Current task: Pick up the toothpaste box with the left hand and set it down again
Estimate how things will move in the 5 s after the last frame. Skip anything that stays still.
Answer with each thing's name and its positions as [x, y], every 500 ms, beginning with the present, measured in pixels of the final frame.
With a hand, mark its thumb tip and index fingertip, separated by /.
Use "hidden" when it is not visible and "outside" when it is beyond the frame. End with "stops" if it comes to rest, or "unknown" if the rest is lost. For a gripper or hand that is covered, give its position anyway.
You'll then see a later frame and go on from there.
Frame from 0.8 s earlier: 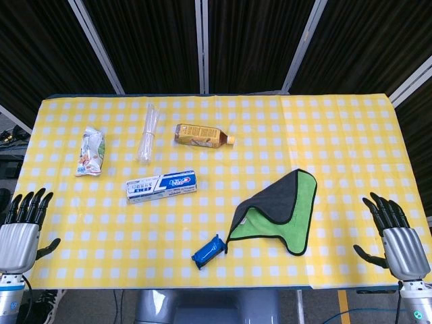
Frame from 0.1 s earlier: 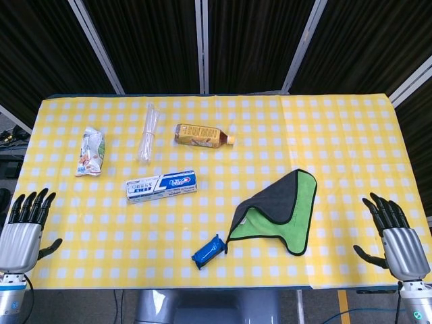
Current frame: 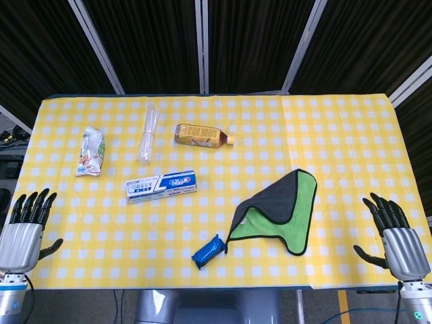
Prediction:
blue and white toothpaste box: [161, 187] [161, 187] [161, 187] [161, 187] [161, 187] [164, 187] [168, 185] [176, 173] [188, 157] [195, 151] [197, 148]
left robot hand: [62, 240]/[55, 194] [95, 219]/[95, 173] [130, 200]/[137, 155] [164, 200]/[171, 163] [175, 198]/[181, 165] [179, 197]/[185, 171] [183, 195]/[189, 173] [191, 185]/[197, 160] [201, 169]/[205, 143] [202, 165]/[206, 139] [202, 161]/[206, 135]
right robot hand: [355, 246]/[363, 198] [361, 243]/[373, 195] [367, 240]/[382, 192] [370, 238]/[385, 190] [376, 234]/[395, 186] [377, 233]/[397, 186] [377, 233]/[398, 185] [374, 236]/[393, 187] [369, 240]/[385, 190] stops

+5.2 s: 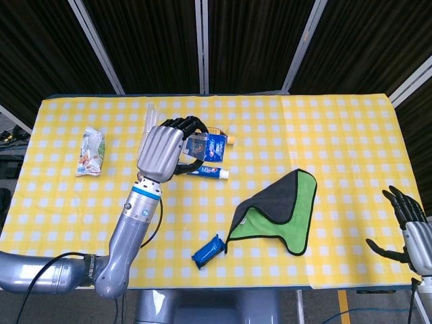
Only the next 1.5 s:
blue and white toothpaste box: [198, 146] [177, 177] [176, 202] [171, 206]
left robot hand: [202, 160]/[207, 133] [183, 190]/[189, 166] [163, 218]/[175, 173] [138, 221]/[145, 176]

